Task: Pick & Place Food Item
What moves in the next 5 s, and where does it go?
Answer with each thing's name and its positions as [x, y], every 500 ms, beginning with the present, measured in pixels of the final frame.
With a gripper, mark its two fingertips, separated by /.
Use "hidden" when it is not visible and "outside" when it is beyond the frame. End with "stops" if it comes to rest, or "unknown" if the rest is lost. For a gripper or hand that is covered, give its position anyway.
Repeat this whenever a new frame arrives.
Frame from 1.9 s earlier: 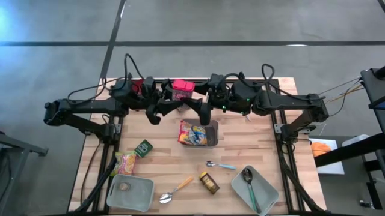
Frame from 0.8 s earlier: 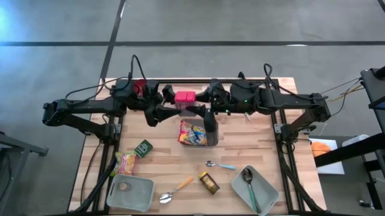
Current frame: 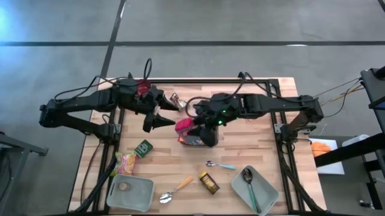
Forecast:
pink-lidded container: [188, 129] [185, 132] [185, 134] [185, 134] [184, 134] [176, 138] [158, 152] [140, 165] [137, 175] [139, 185] [141, 185]
robot's left gripper: [179, 110]/[175, 124] [180, 122]/[177, 135] [182, 129]/[178, 141] [183, 132]/[180, 140] [182, 135]/[180, 140] [171, 135]/[170, 140] [149, 143]/[148, 150] [134, 162]/[134, 170] [134, 185]/[131, 195] [138, 183]/[135, 192] [141, 184]/[138, 193]
robot's right gripper: [188, 133]/[188, 127] [185, 136]/[185, 129] [184, 138]/[185, 132] [185, 139]/[185, 132] [184, 140]/[185, 132] [185, 139]/[186, 129] [185, 134]/[188, 124] [185, 134]/[188, 125] [195, 143]/[198, 134] [198, 154]/[201, 145] [193, 155]/[196, 146]

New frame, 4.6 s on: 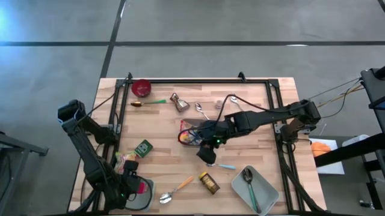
pink-lidded container: [139, 187] [141, 185] [144, 183] [144, 181] [144, 179] [144, 178] stops
light gray bin: [131, 193] [131, 192] [131, 191] [134, 189] [137, 187] stops
robot's left gripper: [138, 182]/[135, 191] [141, 182]/[138, 191] [143, 180]/[141, 189] [144, 178]/[142, 189] [144, 175]/[143, 189] [146, 175]/[147, 187] [145, 173]/[146, 182] [145, 171]/[148, 181] [145, 170]/[149, 183] stops

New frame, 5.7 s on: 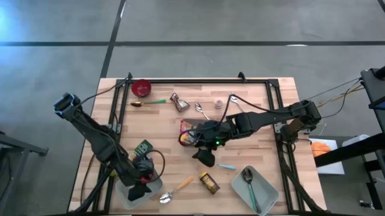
robot's left gripper: [151, 181]/[150, 192] [147, 192]/[147, 192] [147, 185]/[147, 185] [151, 181]/[151, 181] [152, 181]/[152, 181] [152, 181]/[152, 186] [151, 178]/[152, 188] [150, 165]/[152, 175] [151, 161]/[153, 171] stops
robot's right gripper: [193, 158]/[195, 148] [193, 158]/[195, 148] [194, 161]/[196, 150] [194, 161]/[195, 151] [193, 162]/[195, 152] [188, 163]/[189, 153] [185, 170]/[185, 159] [191, 188]/[186, 177] [204, 173]/[205, 162] [222, 171]/[222, 166] [218, 171]/[219, 164]

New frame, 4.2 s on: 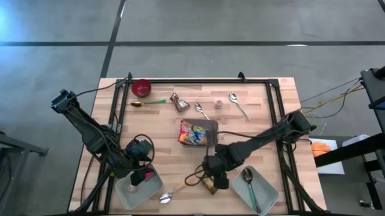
blue-handled spoon: hidden hidden [221, 165] [221, 165] [221, 166] [220, 168] [229, 171] [245, 175] [250, 181] [252, 182] [253, 184]
robot's right gripper: [216, 174]/[216, 166] [220, 171]/[221, 166] [216, 168]/[218, 159] [217, 167]/[218, 160] [218, 164]/[218, 163] [215, 166]/[215, 166] [223, 170]/[224, 169] [244, 184]/[245, 183] [247, 188]/[248, 188] stops

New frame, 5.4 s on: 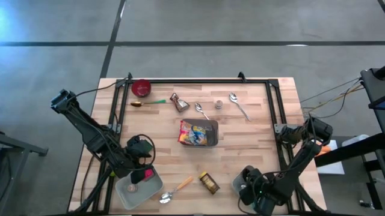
robot's left gripper: [151, 157]/[153, 167] [152, 156]/[154, 166] [155, 153]/[158, 163] [173, 141]/[173, 150] [165, 127]/[164, 138] [162, 112]/[163, 122] [160, 106]/[162, 115] stops
robot's right gripper: [247, 188]/[251, 185] [245, 191]/[252, 186] [248, 189]/[255, 183] [240, 141]/[248, 136] [234, 110]/[242, 108] [232, 103]/[239, 100] [234, 105]/[241, 102] [236, 111]/[242, 108] [237, 108]/[243, 105] [239, 114]/[242, 113] [226, 128]/[226, 128]

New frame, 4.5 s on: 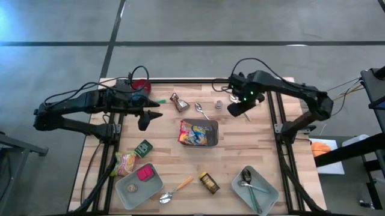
yellow-capped brown bottle: [209, 183] [209, 183] [209, 183] [209, 183] hidden hidden hidden hidden [199, 168] [196, 164] [191, 157]
robot's left gripper: [160, 106]/[162, 115] [160, 106]/[162, 115] [160, 106]/[162, 115] [159, 111]/[161, 120] [157, 116]/[158, 125] [156, 117]/[157, 125] [155, 117]/[157, 126] [155, 118]/[157, 126] [157, 123]/[161, 128] [171, 132]/[175, 135] [178, 139]/[182, 142]
robot's right gripper: [239, 114]/[242, 113] [226, 128]/[226, 128] [221, 144]/[221, 144] [213, 164]/[217, 161] [205, 183]/[212, 176] [207, 191]/[214, 183] [209, 190]/[215, 183] [211, 189]/[215, 182] [206, 183]/[210, 176] [196, 164]/[201, 157] [189, 158]/[193, 152]

